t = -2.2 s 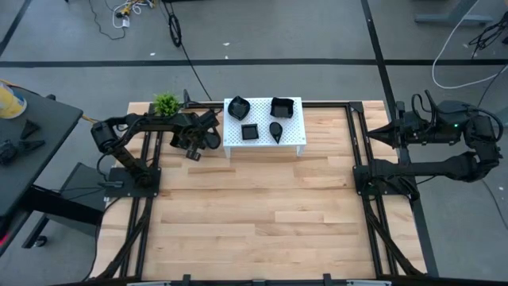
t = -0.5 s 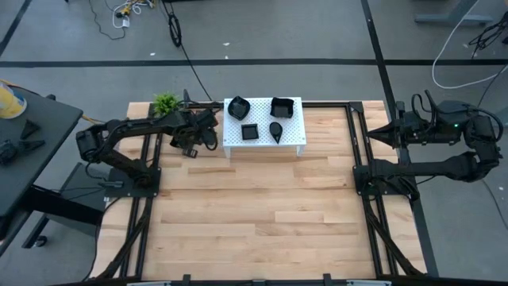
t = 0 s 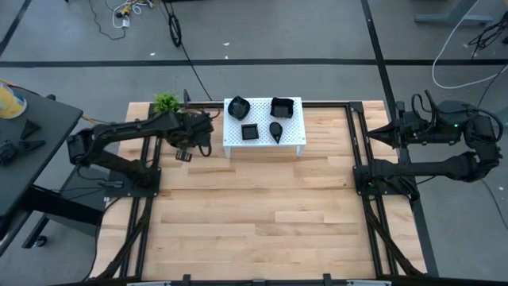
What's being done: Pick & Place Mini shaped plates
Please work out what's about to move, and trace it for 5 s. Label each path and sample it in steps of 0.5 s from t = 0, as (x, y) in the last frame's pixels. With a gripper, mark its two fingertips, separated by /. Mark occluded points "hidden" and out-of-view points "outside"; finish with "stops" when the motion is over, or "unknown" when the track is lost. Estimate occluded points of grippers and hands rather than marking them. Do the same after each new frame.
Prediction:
robot's left gripper: (196, 137)/(196, 137) (207, 127)/(207, 128) (227, 125)/(227, 125) (249, 129)/(249, 130) (252, 132)/(252, 132) (252, 133)/(252, 134) (251, 136)/(251, 136) (251, 135)/(251, 137) (250, 134)/(250, 138) (250, 134)/(250, 138) (239, 134)/(239, 138)

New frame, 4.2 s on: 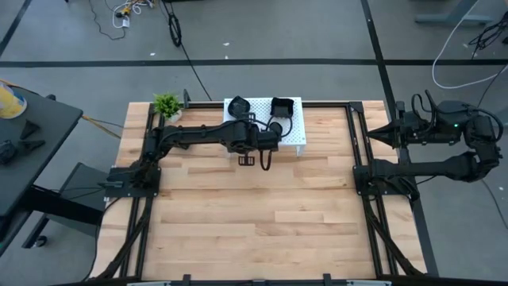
robot's left gripper: (250, 133)/(250, 137) (247, 134)/(247, 138) (238, 138)/(238, 142) (217, 142)/(217, 146) (191, 147)/(193, 150) (192, 145)/(195, 146) (186, 145)/(190, 147) (190, 141)/(196, 145) stops

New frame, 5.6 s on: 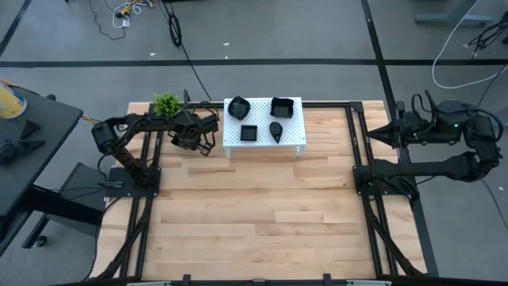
black wavy-edged dish: (182, 140) (181, 139) (184, 133) (187, 125) (190, 114) (204, 95) (230, 85) (253, 86) (266, 90) (278, 93) (280, 97)
robot's left gripper: (193, 144)/(193, 144) (190, 142)/(191, 142) (193, 136)/(193, 136) (191, 128)/(191, 128) (195, 112)/(195, 112) (207, 102)/(208, 102) (227, 96)/(227, 96) (248, 98)/(248, 99) (264, 103)/(264, 104) (272, 104)/(272, 104) (276, 105)/(276, 106)

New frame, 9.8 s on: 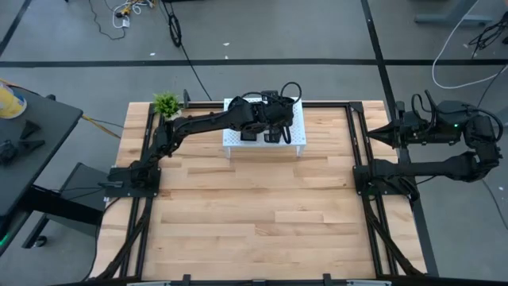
robot's left gripper: (278, 108)/(279, 114) (269, 102)/(270, 108) (272, 126)/(272, 127) (280, 148)/(280, 148) (255, 151)/(255, 151) (229, 156)/(229, 156) (214, 166)/(214, 166) (204, 171)/(204, 171) (200, 171)/(200, 171) (196, 173)/(196, 173) (197, 175)/(197, 175)

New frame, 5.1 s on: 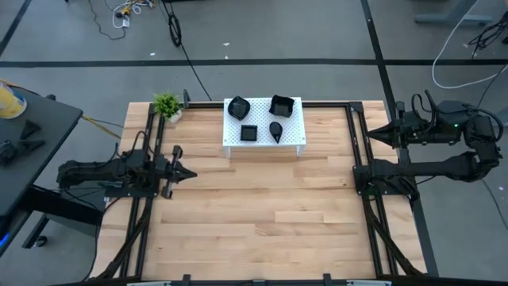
robot's right gripper: (366, 136)/(365, 134) (366, 136)/(365, 134) (366, 136)/(365, 134) (366, 136)/(365, 134) (361, 133)/(361, 132) (335, 142)/(335, 141) (323, 154)/(323, 153) (317, 160)/(316, 159) (313, 166)/(312, 165) stops

